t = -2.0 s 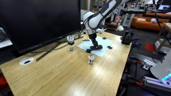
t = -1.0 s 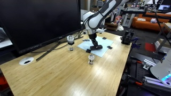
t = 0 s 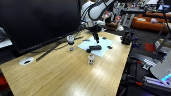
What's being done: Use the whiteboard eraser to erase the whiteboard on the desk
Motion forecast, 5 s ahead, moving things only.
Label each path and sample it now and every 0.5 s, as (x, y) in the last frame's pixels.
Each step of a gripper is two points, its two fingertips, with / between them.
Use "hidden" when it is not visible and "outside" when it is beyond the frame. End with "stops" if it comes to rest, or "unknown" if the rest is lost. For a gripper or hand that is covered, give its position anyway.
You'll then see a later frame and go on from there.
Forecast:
black whiteboard eraser: (95, 48) (95, 48) (95, 48) (95, 48) (95, 47) (96, 46) (96, 45) (96, 43) (97, 43) stops
gripper: (95, 39)/(98, 43) (94, 43)/(97, 46) (93, 45)/(96, 48) (93, 46)/(96, 49) (94, 47)/(96, 48) (95, 46)/(96, 47) (95, 45)/(96, 46) (96, 43)/(96, 44) (97, 42)/(96, 43) (97, 42)/(96, 43) (98, 42)/(97, 43)

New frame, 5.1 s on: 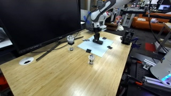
black whiteboard eraser: (98, 42) (98, 42) (94, 44) (93, 45) (96, 44) (97, 43) (96, 43) (96, 43) (97, 44) (98, 47) (100, 51)
gripper: (98, 41)/(97, 42) (99, 41)/(97, 42) (94, 44)/(93, 45) (94, 45)/(93, 46) (97, 43)/(95, 44) (98, 43)/(96, 44) (98, 43)/(95, 43) (97, 44)/(93, 44) (98, 44)/(95, 44) (99, 46)/(95, 46) (102, 52)/(99, 53)

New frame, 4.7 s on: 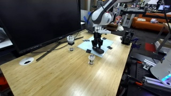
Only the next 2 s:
black whiteboard eraser: (98, 50) (102, 53) (103, 53) (102, 51) (102, 54)
gripper: (99, 50)/(96, 50) (103, 52)/(101, 54) (103, 52)/(102, 54) (102, 50)/(102, 52) (100, 49)/(103, 52)

